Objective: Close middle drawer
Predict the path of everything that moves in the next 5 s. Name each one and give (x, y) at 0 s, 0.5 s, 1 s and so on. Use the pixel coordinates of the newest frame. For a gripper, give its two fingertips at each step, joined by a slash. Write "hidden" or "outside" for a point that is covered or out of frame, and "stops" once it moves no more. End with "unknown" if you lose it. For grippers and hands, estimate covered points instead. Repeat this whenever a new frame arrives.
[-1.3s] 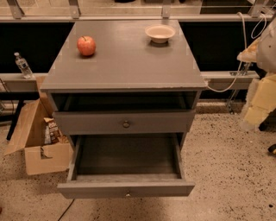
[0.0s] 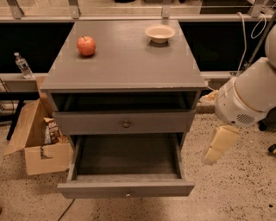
robot gripper: (201, 100)/(207, 162) (198, 102)/(205, 165) (185, 116)/(195, 177) (174, 144)/(184, 194) (168, 170)/(173, 196) (169, 178)/(171, 188) (172, 185)/(173, 189) (176, 191)/(177, 195) (176, 196)/(178, 199) (173, 195)/(174, 198) (171, 192)/(172, 195)

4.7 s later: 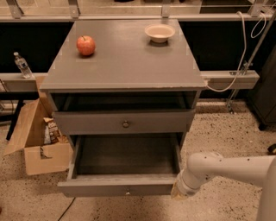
grey wooden drawer with knob: (127, 165) (127, 161) (127, 160) (127, 157) (127, 153) (127, 149) (127, 145) (127, 142) stops
robot gripper: (172, 194)/(173, 198) (170, 190)/(172, 194) (169, 189)/(171, 192) (168, 181)/(169, 185) (167, 174)/(168, 177) (166, 166)/(167, 169) (166, 158)/(166, 161) (166, 153)/(166, 156) (167, 152)/(167, 155) (169, 155)/(170, 158) (177, 164)/(176, 167)

